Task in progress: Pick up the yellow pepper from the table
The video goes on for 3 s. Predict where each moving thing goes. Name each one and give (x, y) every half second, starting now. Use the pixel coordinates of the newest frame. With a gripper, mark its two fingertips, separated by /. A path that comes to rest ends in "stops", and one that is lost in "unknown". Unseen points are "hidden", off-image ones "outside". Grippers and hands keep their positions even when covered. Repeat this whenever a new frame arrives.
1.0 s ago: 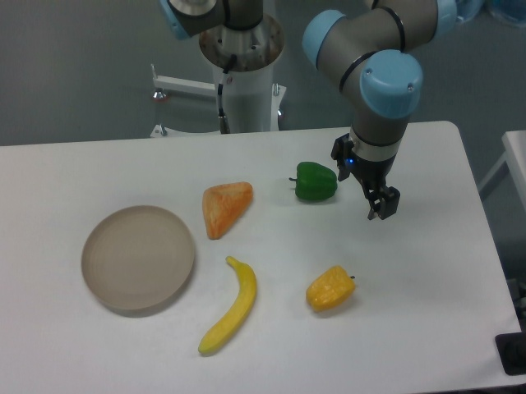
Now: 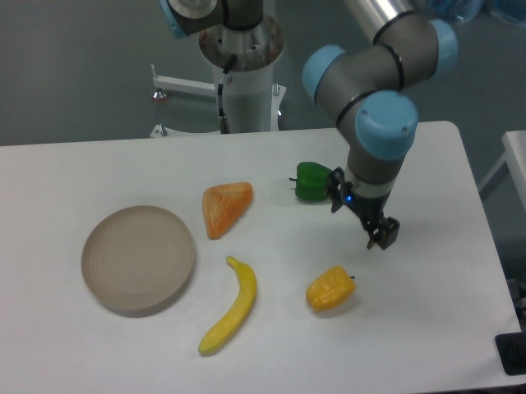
yellow pepper: (330, 289) (330, 289) (330, 289) (330, 289) (332, 290) (331, 261) (329, 226)
gripper: (371, 245)/(338, 213) (352, 291)/(320, 258) (349, 302)/(319, 268) (345, 310)/(316, 276) (336, 308)/(323, 291) (332, 277)/(323, 266) (326, 231)/(317, 220)

